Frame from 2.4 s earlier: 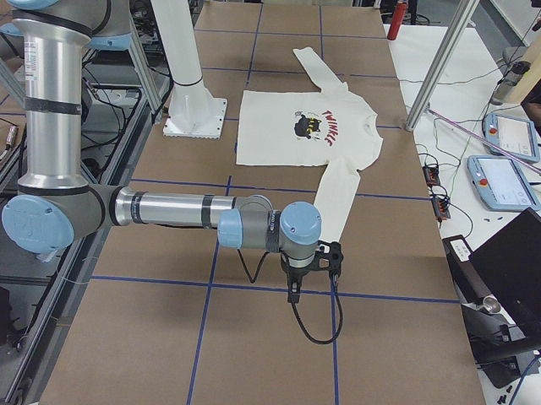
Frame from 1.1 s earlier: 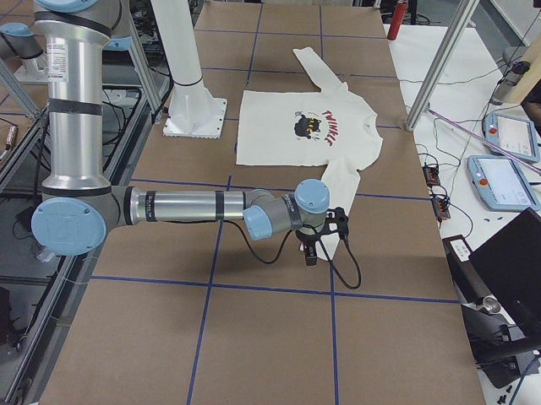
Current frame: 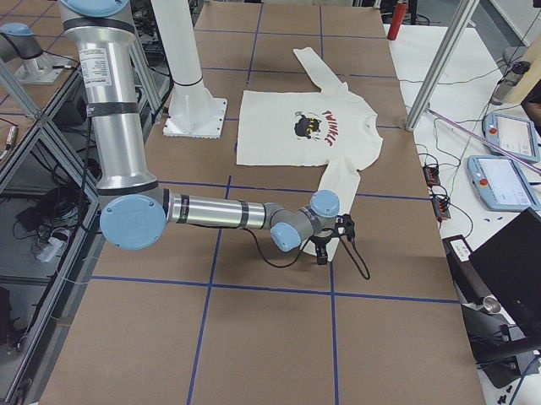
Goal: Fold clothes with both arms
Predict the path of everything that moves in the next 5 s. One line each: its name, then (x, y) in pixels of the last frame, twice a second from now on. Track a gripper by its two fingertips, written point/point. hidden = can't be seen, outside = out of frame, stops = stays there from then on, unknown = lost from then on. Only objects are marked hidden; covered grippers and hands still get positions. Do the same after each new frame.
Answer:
white long-sleeve printed shirt: (311, 135) (311, 135) (311, 134) (311, 134) (311, 131) (311, 128) (310, 125) stops
robot's left gripper: outside outside outside outside outside outside outside outside outside outside outside/(316, 6)
robot's right gripper: (315, 238)/(320, 261) (314, 242)/(317, 263) (316, 249)/(316, 253) (321, 236)/(321, 236) (341, 182)/(341, 183) (363, 115)/(363, 116) (355, 71)/(355, 72) (342, 81)/(342, 82) (334, 71)/(334, 77) (332, 63)/(333, 80) (335, 80)/(334, 95)

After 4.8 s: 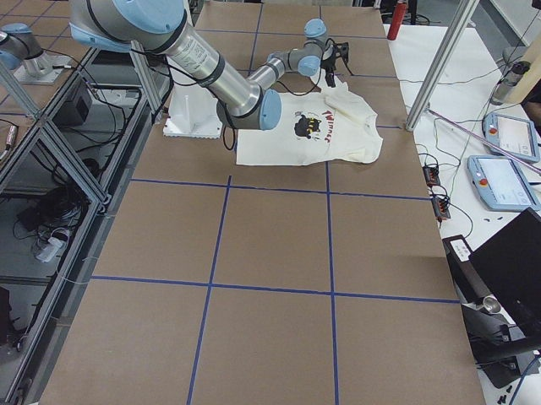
robot's left gripper: outside (310, 15)/(311, 21) (300, 33)/(304, 40) (301, 40)/(304, 48) (302, 43)/(306, 51) (303, 45)/(307, 53) (304, 47)/(306, 52) (304, 48)/(306, 52) (305, 49)/(306, 52) (303, 46)/(306, 52) (302, 45)/(305, 53)
robot's right gripper: (334, 71)/(333, 87) (338, 100)/(337, 114) (343, 140)/(345, 157) (343, 154)/(346, 172) stops

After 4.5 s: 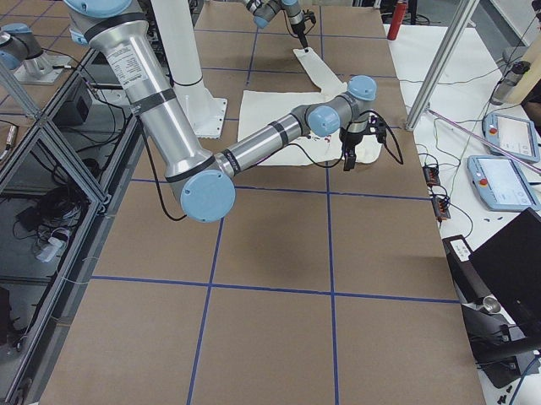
robot's left gripper: (303, 46)/(306, 52) (302, 45)/(305, 53) (303, 46)/(306, 53) (304, 50)/(305, 52) (305, 50)/(305, 51) (314, 52)/(314, 52) (329, 54)/(329, 54) (348, 69)/(348, 70) (347, 94)/(347, 95) (340, 127)/(341, 127) (337, 129)/(341, 134)
robot's right gripper: (344, 151)/(346, 170) (344, 151)/(346, 170) (344, 151)/(346, 170) (344, 151)/(347, 170) (345, 151)/(347, 171) (339, 162)/(339, 183) (331, 190)/(331, 212) (328, 203)/(328, 225) stops

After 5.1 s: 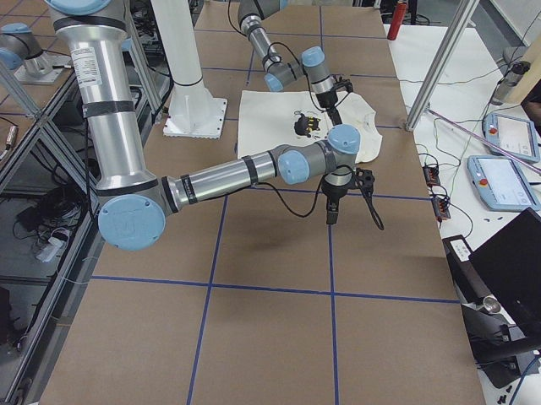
robot's left gripper: (336, 127)/(340, 133) (324, 111)/(326, 119) (306, 83)/(303, 90) (300, 68)/(295, 76) (299, 67)/(294, 75) (299, 66)/(294, 74) (299, 66)/(294, 74) (299, 66)/(294, 73) (299, 65)/(294, 73) (298, 67)/(293, 74) (268, 83)/(269, 90)
robot's right gripper: (330, 200)/(329, 222) (319, 180)/(316, 201) (284, 166)/(279, 184) (257, 159)/(253, 176) (248, 156)/(244, 172) (247, 151)/(243, 167) (246, 154)/(242, 169) (245, 159)/(242, 169) (243, 164)/(243, 165) (243, 161)/(243, 161) (245, 152)/(245, 152)

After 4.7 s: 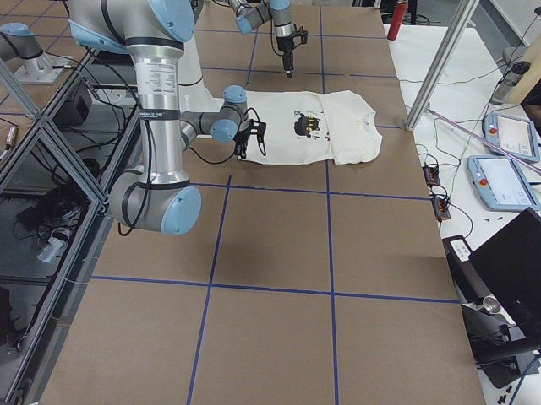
white long-sleeve printed shirt: (308, 127) (308, 127) (308, 127) (308, 127) (309, 127) (309, 127) (309, 127) (309, 126) (304, 126) (297, 126) (289, 126)
robot's left gripper: (291, 71)/(289, 78) (257, 87)/(259, 95) (249, 87)/(252, 96) (249, 86)/(251, 95) (245, 89)/(246, 97) (244, 91)/(245, 96) (244, 93)/(244, 95) (244, 93)/(245, 93) (243, 82)/(243, 83) (231, 65)/(231, 65) (224, 60)/(224, 60)
robot's right gripper: (244, 158)/(244, 158) (246, 150)/(245, 151) (247, 147)/(247, 148) (248, 146)/(248, 146) (249, 145)/(249, 145) (249, 145)/(249, 146) (250, 146)/(249, 146) (250, 145)/(250, 145) (240, 144)/(240, 144) (220, 133)/(220, 134) (219, 125)/(219, 125)

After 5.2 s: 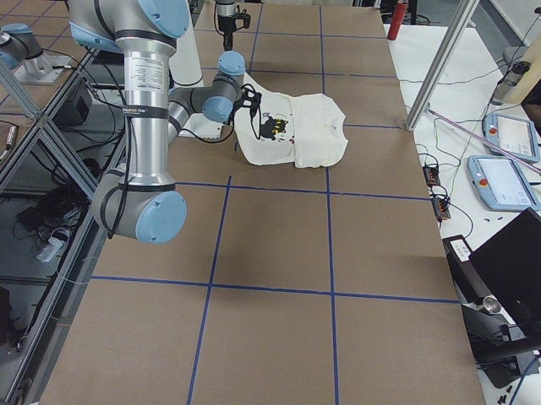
white long-sleeve printed shirt: (286, 126) (294, 127) (301, 127) (304, 127) (307, 127) stops
robot's left gripper: (231, 61)/(231, 61) (259, 59)/(259, 59) (284, 60)/(284, 61) (306, 73)/(306, 73) (316, 74)/(316, 74) (323, 83)/(323, 83) (324, 85)/(324, 85) (324, 77)/(327, 85) (322, 70)/(325, 79) stops
robot's right gripper: (233, 122)/(233, 123) (265, 123)/(265, 124) (294, 130)/(293, 130) (315, 138)/(315, 139) (328, 144)/(328, 144) (336, 147)/(335, 147) (338, 149)/(338, 151) (335, 143)/(330, 156) (301, 149)/(293, 165) (286, 152)/(278, 168) (282, 156)/(276, 169)

